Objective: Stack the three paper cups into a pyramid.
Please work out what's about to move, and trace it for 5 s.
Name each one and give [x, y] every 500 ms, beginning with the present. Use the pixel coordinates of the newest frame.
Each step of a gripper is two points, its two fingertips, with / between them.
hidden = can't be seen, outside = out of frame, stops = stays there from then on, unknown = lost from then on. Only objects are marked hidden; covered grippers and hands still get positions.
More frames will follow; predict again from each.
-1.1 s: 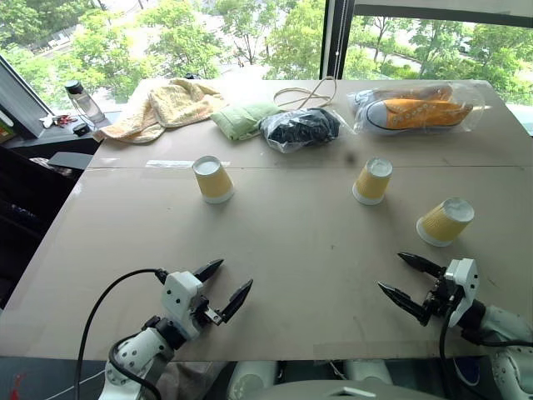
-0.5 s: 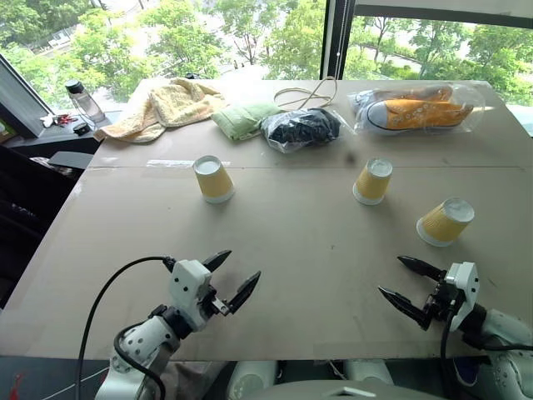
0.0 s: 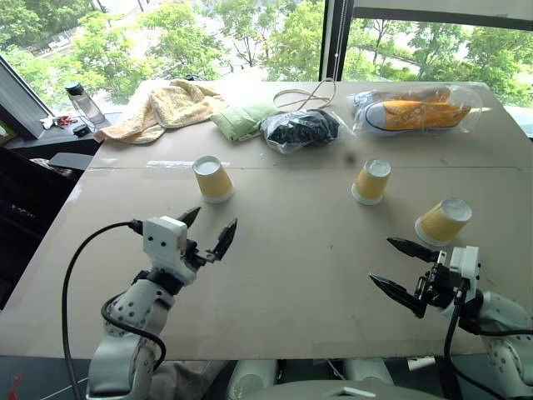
yellow paper cup: [214, 180] [214, 180] [215, 180] [234, 183] [301, 202] [325, 215] [322, 213] stops
yellow paper cup: [372, 182] [372, 182] [372, 182] [372, 182] [372, 182] [372, 182] [372, 182] [372, 182] [373, 194] [373, 211] [370, 222]
left gripper: [201, 207]/[236, 217] [193, 182]/[228, 188] [196, 165]/[229, 169] [221, 163]/[249, 169] [301, 177]/[320, 195] [330, 182]/[346, 207] [323, 162]/[344, 195] [300, 156]/[316, 193] [296, 168]/[311, 206] [290, 181]/[304, 221] [285, 193]/[298, 233]
right gripper: [369, 274]/[386, 238] [360, 259]/[378, 221] [353, 249]/[373, 210] [355, 246]/[376, 209] [364, 247]/[387, 212] [369, 241]/[396, 210] [372, 222]/[404, 195] [361, 172]/[396, 161] [361, 183]/[393, 173] [361, 200]/[390, 189] [358, 213]/[385, 201]

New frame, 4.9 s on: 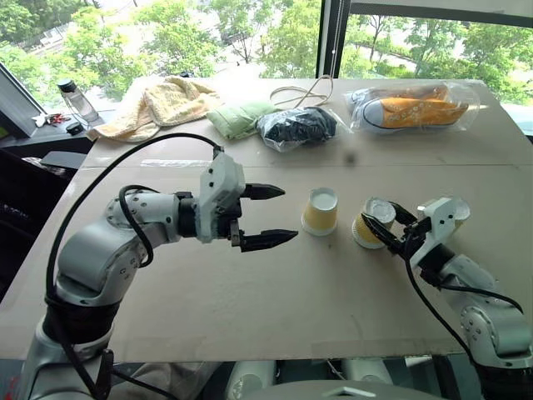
yellow paper cup: [373, 223] [360, 218] [354, 215] stops
yellow paper cup: [441, 220] [441, 220] [441, 220] [441, 220] [441, 220] [441, 220] [440, 219] [435, 212] [431, 206] [354, 160] [343, 179]
left gripper: [286, 193]/[299, 233] [282, 193]/[296, 233] [285, 191]/[299, 231] [299, 184]/[311, 228] [313, 178]/[323, 225] [321, 177]/[330, 225] [320, 177]/[329, 225] [314, 181]/[323, 227] [308, 184]/[318, 229] [276, 185]/[292, 225] [270, 184]/[290, 223]
right gripper: [361, 213]/[388, 202] [347, 210]/[372, 196] [353, 205]/[382, 193] [385, 200]/[422, 189] [416, 195]/[463, 185] [436, 200]/[486, 196] [425, 208]/[469, 207] [421, 202]/[460, 203] [416, 197]/[451, 199] [336, 160]/[371, 152] [326, 182]/[356, 165]

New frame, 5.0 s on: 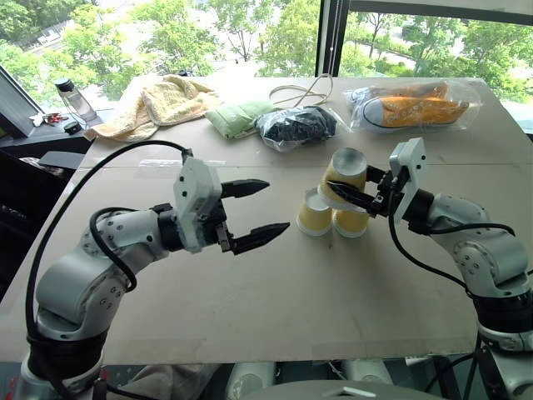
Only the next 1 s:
left gripper: [270, 184]/[290, 223] [272, 181]/[292, 222] [260, 213]/[279, 248]
right gripper: [326, 182]/[356, 165] [323, 183]/[355, 155] [366, 204]/[390, 174]

